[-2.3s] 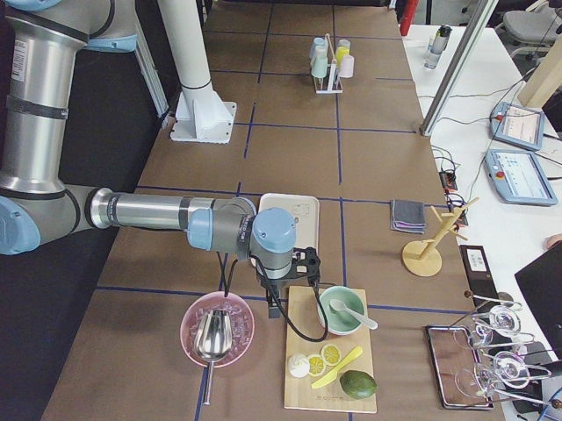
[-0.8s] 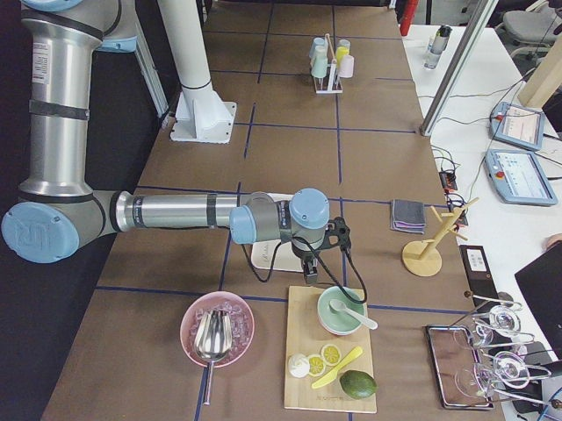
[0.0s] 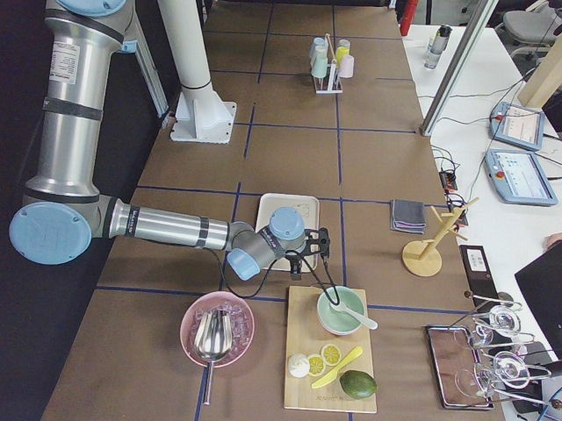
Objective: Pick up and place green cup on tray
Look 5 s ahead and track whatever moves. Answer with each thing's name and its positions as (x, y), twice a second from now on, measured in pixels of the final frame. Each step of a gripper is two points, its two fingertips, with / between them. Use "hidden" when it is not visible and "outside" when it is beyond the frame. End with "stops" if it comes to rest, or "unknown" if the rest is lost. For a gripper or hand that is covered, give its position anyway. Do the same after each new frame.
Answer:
cream rectangular tray: (286, 232) (286, 232) (286, 232) (286, 229) (284, 223) (293, 195) (305, 159) (312, 132) (304, 130) (296, 127) (289, 126)
robot's right gripper: (297, 249)/(298, 274) (286, 255)/(287, 275) (280, 263)/(281, 275) (279, 266)/(279, 273) (280, 261)/(280, 263) (299, 229)/(299, 230) (315, 184)/(315, 186) (302, 153)/(302, 154) (285, 144)/(285, 145) (280, 145)/(279, 146) (282, 147)/(282, 149)

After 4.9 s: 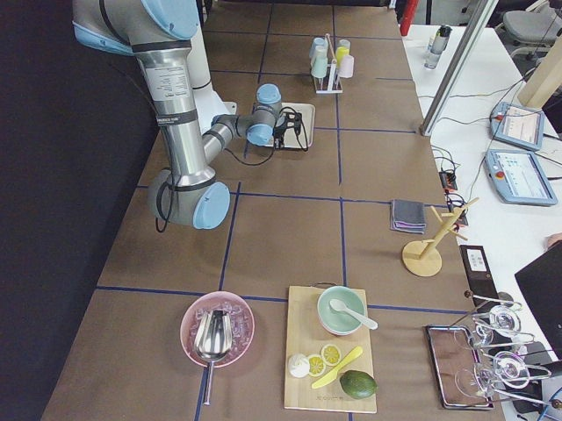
robot's left gripper: outside/(306, 5) outside/(306, 5) outside/(307, 5) (310, 0)/(307, 7) (315, 0)/(312, 7) outside/(327, 6) outside/(337, 6) (356, 11)/(342, 20) (354, 16)/(337, 26) (348, 23)/(330, 31) (341, 35)/(323, 38)
robot's right gripper: (282, 147)/(282, 148) (296, 143)/(295, 155) (316, 157)/(321, 175) (306, 211)/(317, 233) (273, 259)/(275, 290) (276, 260)/(277, 292) (280, 255)/(282, 286) stops

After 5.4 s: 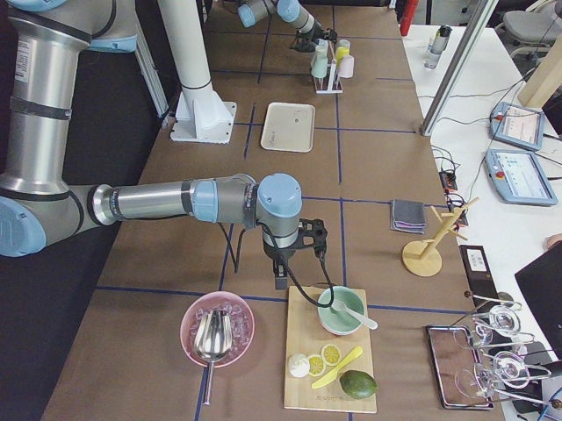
light green cup: (320, 67) (320, 67) (320, 67) (320, 67) (320, 67) (320, 67) (320, 67) (320, 67) (320, 63) (321, 57) (321, 51)
robot's left gripper: (335, 44)/(318, 44) (330, 53)/(315, 49) (324, 59)/(310, 53) (323, 63)/(310, 57) (324, 67)/(311, 61) (325, 71)/(311, 65) (325, 72)/(312, 67) (325, 72)/(312, 68) (325, 71)/(314, 68) (326, 66)/(316, 64) (328, 57)/(318, 55)

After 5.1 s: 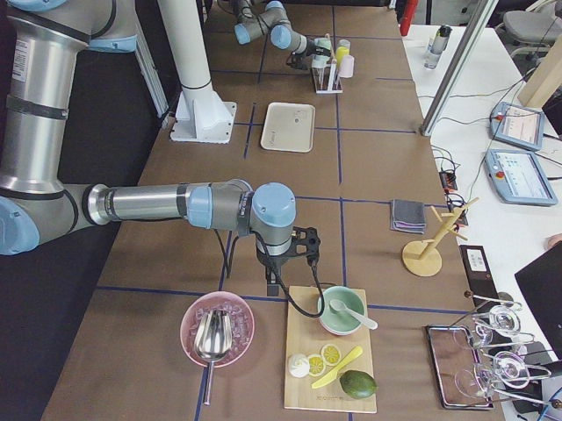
light green cup: (321, 50) (321, 35) (316, 35) (313, 43) (313, 59) (313, 83) (308, 97) (302, 105) (296, 110) stops
robot's left gripper: (328, 56)/(318, 54) (327, 41)/(316, 40) (324, 34)/(312, 39) (321, 40)/(309, 51) (318, 59)/(307, 70) (320, 86)/(310, 95) (315, 99)/(304, 107) (303, 110)/(292, 117) stops

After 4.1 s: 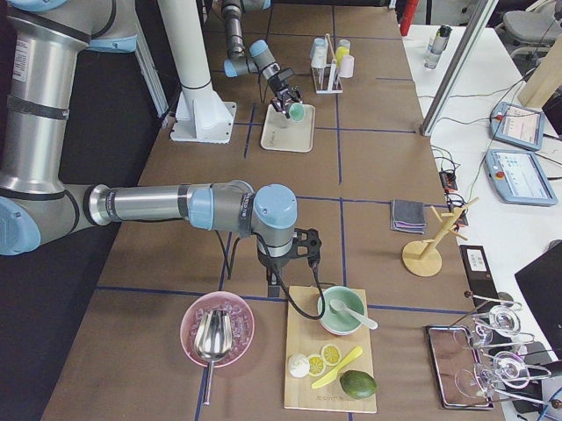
robot's left gripper: (301, 112)/(289, 120) (302, 111)/(290, 119) (302, 111)/(289, 118) (302, 110)/(289, 118) (302, 110)/(289, 118) (301, 111)/(288, 119) (300, 111)/(287, 119) (300, 111)/(286, 119) (302, 99)/(285, 108) (305, 87)/(288, 96) (310, 64)/(294, 72)

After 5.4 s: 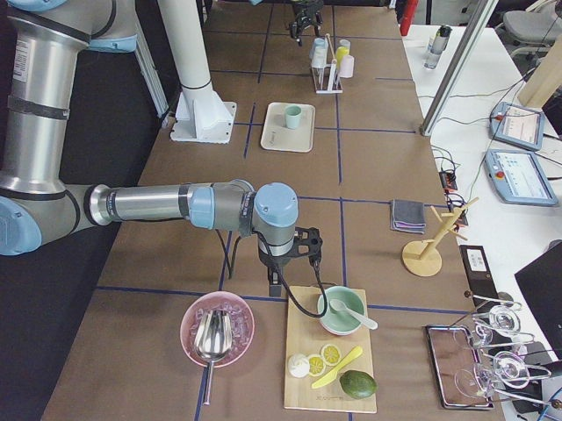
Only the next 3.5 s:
robot's left gripper: (317, 38)/(301, 47) (321, 3)/(311, 13) outside outside outside outside outside outside

